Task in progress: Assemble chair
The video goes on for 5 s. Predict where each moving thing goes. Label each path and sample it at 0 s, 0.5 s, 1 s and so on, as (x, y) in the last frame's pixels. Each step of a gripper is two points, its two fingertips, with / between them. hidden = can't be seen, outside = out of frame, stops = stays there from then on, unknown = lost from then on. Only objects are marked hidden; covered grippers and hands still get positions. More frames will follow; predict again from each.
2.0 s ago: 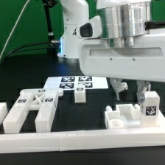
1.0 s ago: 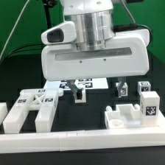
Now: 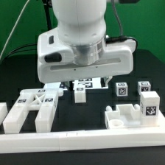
white chair leg: (80, 93) (80, 93) (80, 93) (81, 93) (82, 93) (85, 82) (91, 76) (96, 74) (106, 81) (116, 93) (119, 100)
robot gripper: (71, 90)/(103, 87) (69, 90)/(100, 88) (67, 90)/(97, 90) (70, 93)/(95, 93) (75, 93)/(90, 93) (79, 83)/(91, 84) (84, 78)/(98, 79) (87, 72)/(104, 72) (96, 73)/(114, 73) (107, 85)/(125, 84) (110, 92)/(128, 91)

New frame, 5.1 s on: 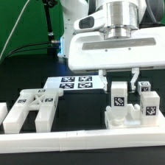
white chair leg: (119, 101) (116, 104) (115, 108) (114, 108) (112, 108) (112, 108) (112, 108) (113, 108) (114, 109) (116, 109) (117, 110)
white chair seat with attached leg: (134, 115) (134, 115) (131, 115) (130, 115) (129, 115) (129, 115) (129, 115) (129, 115) (133, 116) (135, 117) (135, 117)
robot gripper: (111, 93)/(128, 92) (107, 95)/(125, 95) (107, 100)/(124, 100) (100, 100)/(129, 100) (93, 98)/(133, 98) (91, 91)/(132, 90) (93, 98)/(135, 98) (99, 100)/(127, 102) (108, 99)/(118, 104) (108, 97)/(118, 107) (101, 99)/(126, 108)

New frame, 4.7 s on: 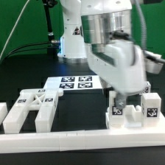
robot gripper: (107, 97)/(120, 108) (98, 100)/(130, 108) (106, 104)/(129, 107) (109, 104)/(126, 108) (106, 104)/(127, 110) (102, 104)/(129, 113) (99, 106)/(132, 112) (99, 110)/(133, 110) (106, 110)/(124, 110) stops

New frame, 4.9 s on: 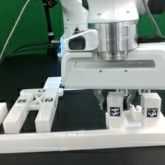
robot gripper: (106, 110)/(124, 110) (109, 108)/(121, 112) (112, 106)/(117, 113) (108, 104)/(122, 114) (100, 105)/(131, 112) (97, 108)/(131, 109) (100, 107)/(124, 109) (107, 103)/(118, 111) (111, 104)/(116, 113) (102, 104)/(130, 114) (100, 107)/(132, 113)

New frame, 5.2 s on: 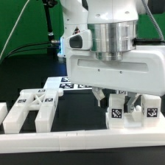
robot gripper: (104, 108)/(126, 113) (106, 106)/(117, 114) (116, 103)/(111, 114) (113, 104)/(118, 115) (107, 105)/(128, 115) (105, 106)/(131, 114) (109, 107)/(123, 113) (115, 106)/(118, 114) (114, 104)/(116, 117) (110, 88)/(113, 101) (110, 87)/(117, 99)

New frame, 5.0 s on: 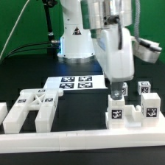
robot gripper: (110, 87)/(117, 99) (109, 85)/(132, 94) (104, 86)/(139, 91) (92, 92)/(130, 94) (78, 98)/(118, 97) (85, 110)/(123, 110) (86, 111)/(124, 111) (93, 115)/(122, 115) (99, 119)/(120, 119) (104, 122)/(118, 122) (104, 122)/(114, 122)

